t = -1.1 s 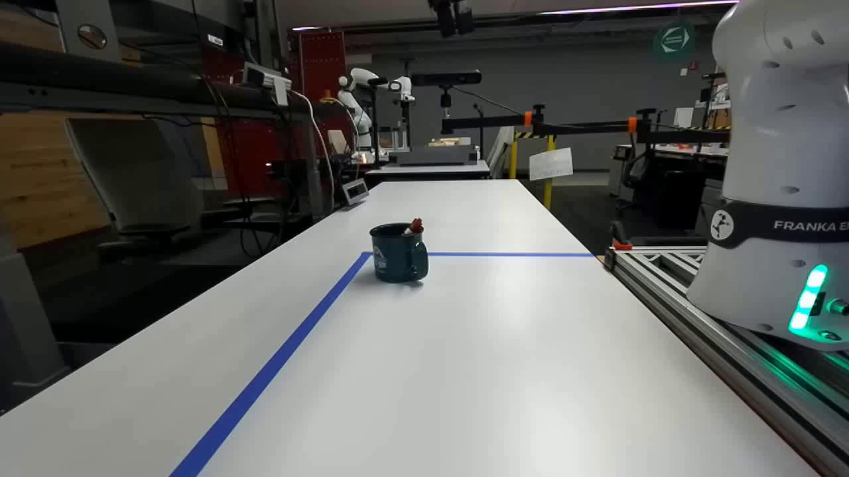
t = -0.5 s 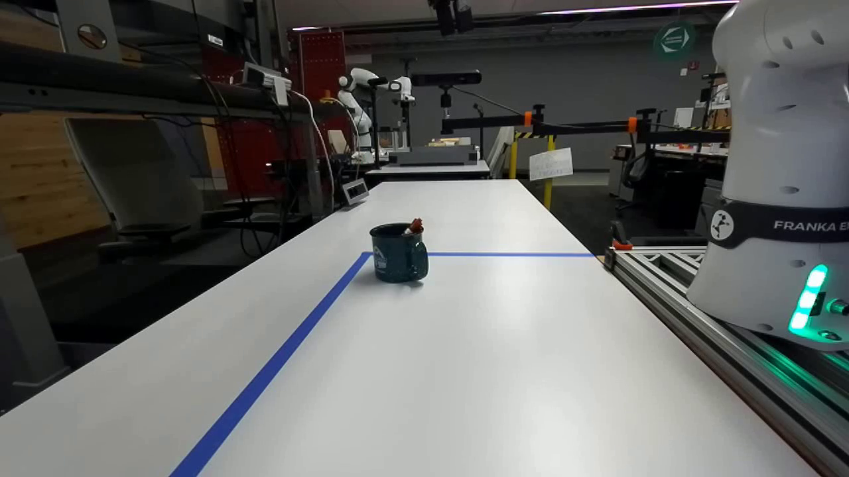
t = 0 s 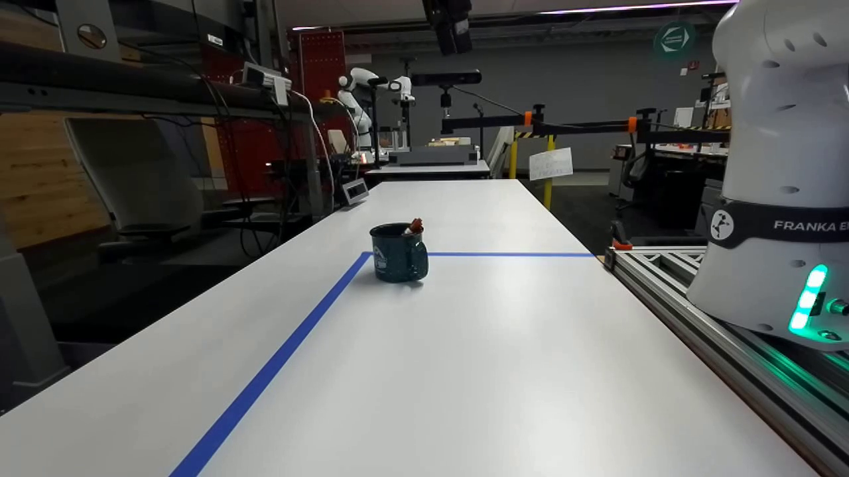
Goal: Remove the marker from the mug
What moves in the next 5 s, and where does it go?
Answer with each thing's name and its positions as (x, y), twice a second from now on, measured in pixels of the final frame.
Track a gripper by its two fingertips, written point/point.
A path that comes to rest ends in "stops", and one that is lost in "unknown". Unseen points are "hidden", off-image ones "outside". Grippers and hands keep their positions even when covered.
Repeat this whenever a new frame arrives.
red-capped Expo marker: (401, 245) (401, 245) (401, 245) (401, 245) (401, 245) (401, 245) (401, 245) (401, 245) (401, 245) (399, 243) (395, 228)
gripper: (449, 54)/(465, 53) (432, 115)/(439, 115) (416, 155)/(417, 156) (404, 176)/(403, 180) (398, 194)/(395, 200) (402, 210)/(401, 213) (408, 217)/(407, 222) (409, 215)/(408, 219) (411, 221)/(410, 226) (414, 228)/(413, 232) (407, 216)/(407, 219)

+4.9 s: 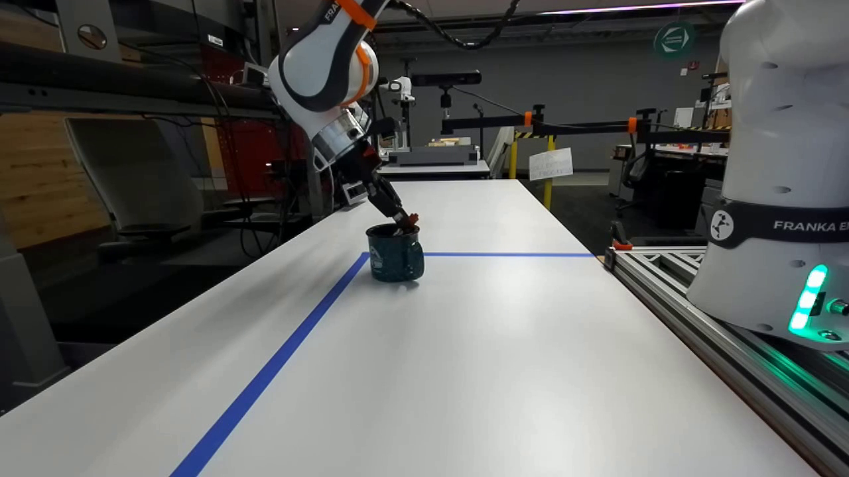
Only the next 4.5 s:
red-capped Expo marker: (397, 240) (389, 194) (372, 205) (352, 244) (332, 284) (341, 297) (358, 307) (360, 308) (358, 304) (357, 299)
gripper: (409, 224)/(409, 227) (404, 180)/(404, 181) (391, 169)/(392, 169) (370, 225)/(372, 228) (344, 277)/(345, 281) (357, 281)/(358, 285) (382, 280)/(388, 289) (369, 231)/(372, 239) (349, 150)/(326, 140) (356, 136)/(328, 127)

